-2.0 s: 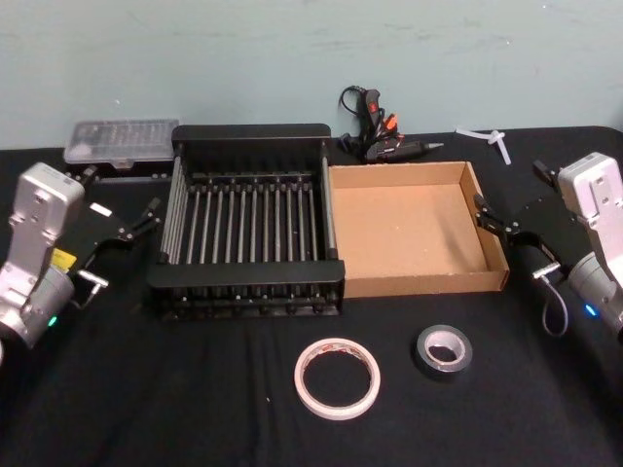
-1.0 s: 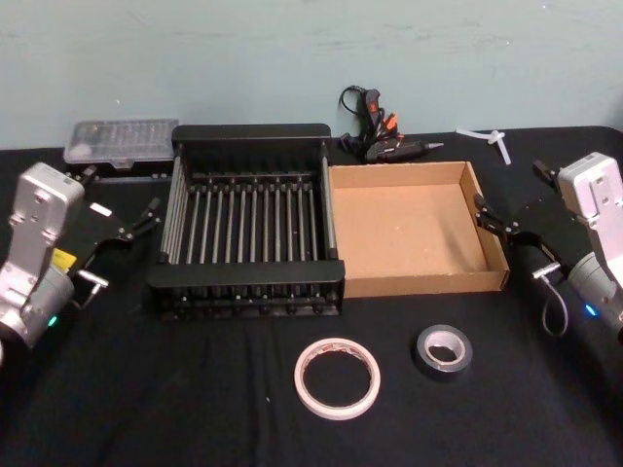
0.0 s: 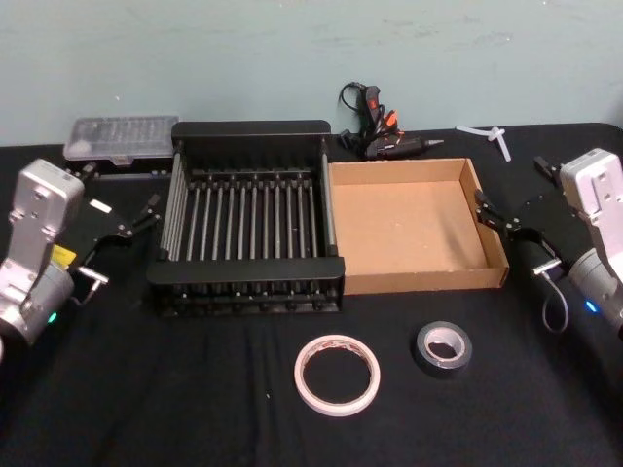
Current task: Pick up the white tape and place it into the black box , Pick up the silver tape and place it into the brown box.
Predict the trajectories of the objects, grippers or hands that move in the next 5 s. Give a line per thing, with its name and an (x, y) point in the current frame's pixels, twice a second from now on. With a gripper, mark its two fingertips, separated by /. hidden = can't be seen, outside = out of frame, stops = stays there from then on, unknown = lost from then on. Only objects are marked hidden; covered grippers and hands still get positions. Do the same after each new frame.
robot's right gripper: (480, 187)/(535, 158) (477, 187)/(534, 160) (466, 204)/(522, 177) (453, 252)/(507, 226) (449, 303)/(500, 277) (448, 327)/(497, 300) (442, 331)/(490, 304) (439, 331)/(487, 304) (442, 329)/(483, 305) (454, 322)/(474, 311) (461, 320)/(470, 315)

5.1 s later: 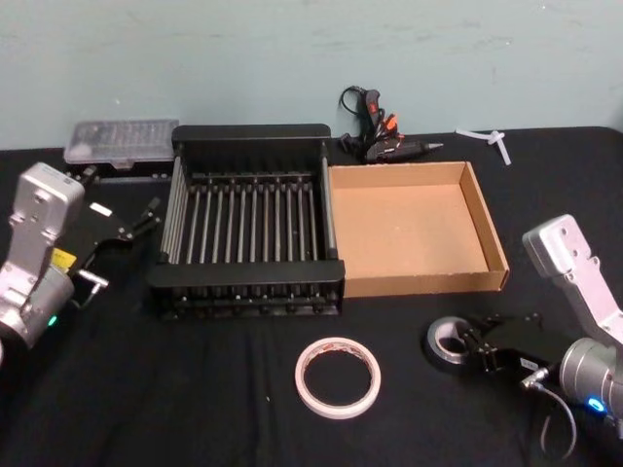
silver tape roll: (453, 344) (451, 289) (439, 253) (426, 217) (418, 189) (423, 193) (428, 197) stops
robot's right gripper: (461, 319)/(469, 314) (460, 266)/(469, 261) (463, 193)/(473, 188) (446, 157)/(455, 151) (423, 170)/(432, 165) (421, 171)/(434, 161) (407, 178)/(445, 152) (404, 180)/(452, 146) (408, 186)/(459, 152) (394, 244)/(443, 211) (369, 319)/(414, 285)

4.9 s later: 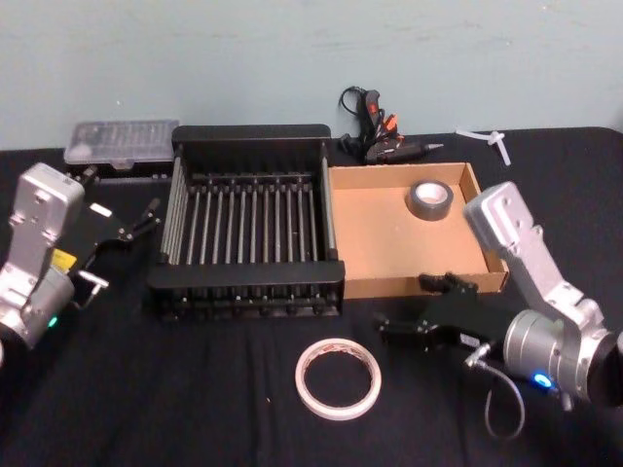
white tape roll: (337, 377) (337, 377) (337, 377) (337, 377) (337, 377) (337, 377) (337, 377) (337, 377) (336, 377) (336, 382) (341, 396)
robot's right gripper: (374, 306)/(420, 273) (349, 349)/(391, 309) (339, 355)/(380, 313) (330, 368)/(370, 326) (331, 376)/(372, 334) (335, 372)/(377, 331) (335, 377)/(378, 337) (336, 376)/(379, 336) (340, 372)/(373, 341) (351, 363)/(365, 350) (357, 359)/(362, 354)

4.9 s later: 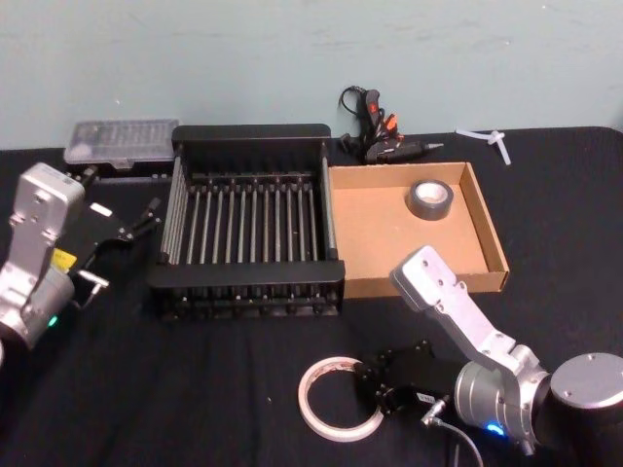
white tape roll: (342, 399) (340, 384) (337, 340) (336, 280) (320, 223) (296, 184) (267, 173) (261, 180) (259, 192) (267, 216) (267, 216)
robot's right gripper: (357, 359)/(362, 354) (356, 349)/(361, 345) (353, 302)/(357, 297) (359, 233)/(364, 228) (349, 176)/(354, 171) (311, 143)/(316, 138) (278, 142)/(283, 137) (269, 154)/(274, 150) (268, 154)/(276, 146) (258, 163)/(283, 137) (252, 170)/(290, 130)

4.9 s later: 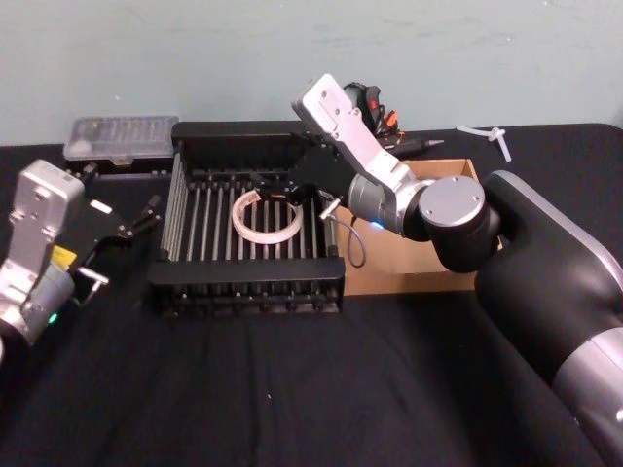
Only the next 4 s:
robot's right gripper: (252, 170)/(290, 130) (266, 170)/(307, 131) (326, 157)/(373, 120) (399, 175)/(451, 145) (421, 204)/(473, 177) stops

